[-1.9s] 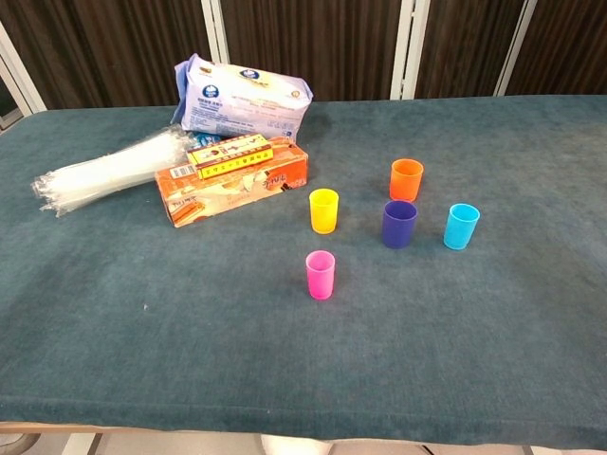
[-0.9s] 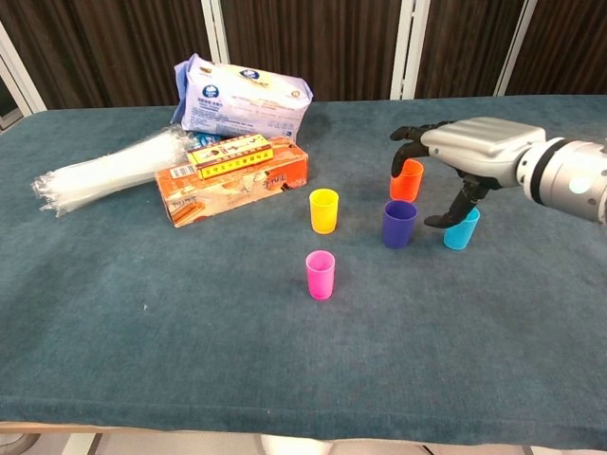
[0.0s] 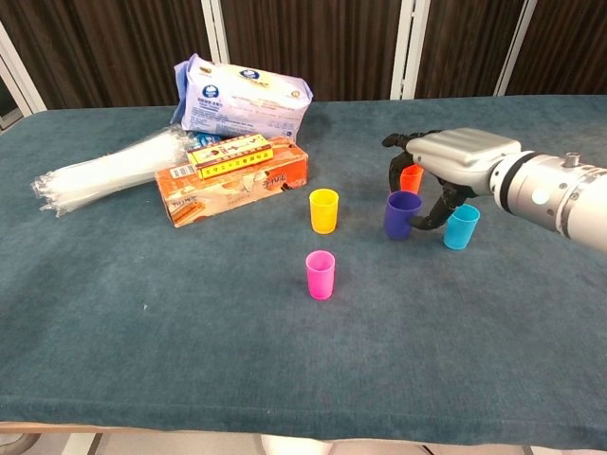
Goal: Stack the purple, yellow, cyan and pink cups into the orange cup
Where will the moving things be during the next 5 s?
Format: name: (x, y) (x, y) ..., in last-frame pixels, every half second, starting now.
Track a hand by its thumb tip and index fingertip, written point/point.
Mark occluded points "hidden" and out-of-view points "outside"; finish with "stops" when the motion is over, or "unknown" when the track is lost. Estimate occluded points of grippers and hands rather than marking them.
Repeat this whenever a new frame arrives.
purple cup: (401, 215) (430, 113) (420, 145) (408, 170) hidden hidden hidden (406, 179) stops
yellow cup: (323, 210) (323, 210) (323, 210) (323, 210) (323, 210) (323, 210) (324, 197) (378, 148) (412, 137) (408, 165) (406, 177)
right robot hand: (412, 221)/(395, 192) (437, 121)/(429, 87) (428, 153)/(419, 122) (408, 166)/(390, 114) (367, 192)/(340, 136) (334, 218)/(313, 179) (330, 207)/(318, 176) (382, 157)/(376, 125) (416, 146)/(411, 115) (415, 165)/(402, 121) (460, 195)/(422, 129)

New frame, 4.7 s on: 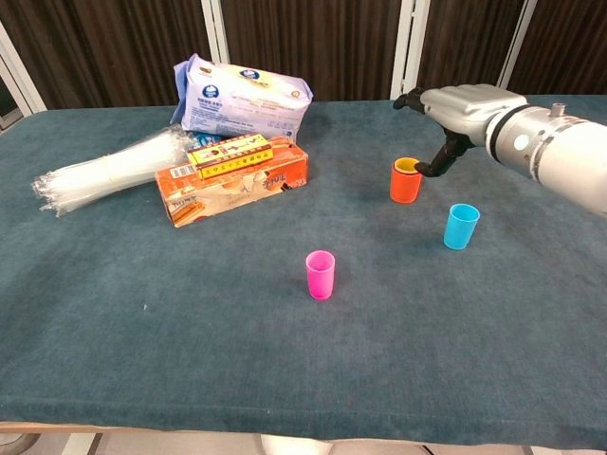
cyan cup: (461, 227) (461, 227) (461, 227) (458, 217) (443, 176) (419, 141) (409, 167) (406, 176) stops
pink cup: (321, 275) (321, 275) (321, 275) (321, 275) (321, 275) (321, 275) (321, 275) (321, 275) (321, 275) (321, 275) (331, 250)
right robot hand: (416, 166)/(396, 106) (489, 214)/(440, 145) (479, 227)/(449, 189) (469, 223)/(449, 195) (449, 182)/(438, 156) (423, 147)/(417, 120) (413, 166)/(398, 119) (391, 213)/(352, 143) (366, 286)/(322, 230) (334, 284)/(307, 252) (337, 258)/(324, 230)

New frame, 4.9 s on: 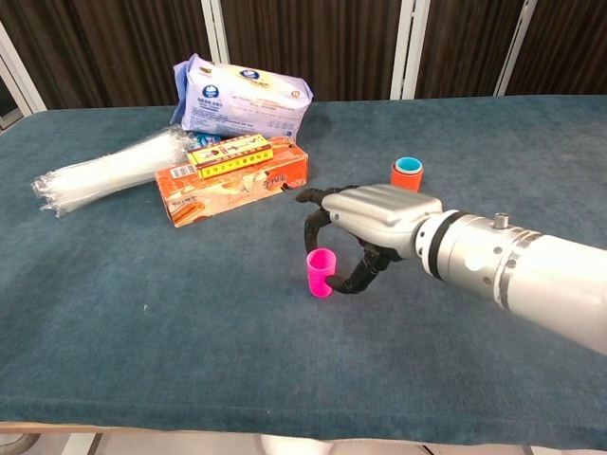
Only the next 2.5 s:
pink cup: (321, 272) (373, 164) (405, 133) (409, 160) (407, 174) (407, 175)
right robot hand: (327, 280)/(312, 252) (377, 171)/(370, 141) (406, 139)/(402, 111) (417, 157)/(407, 118) (476, 170)/(454, 99) (533, 176)/(502, 82)

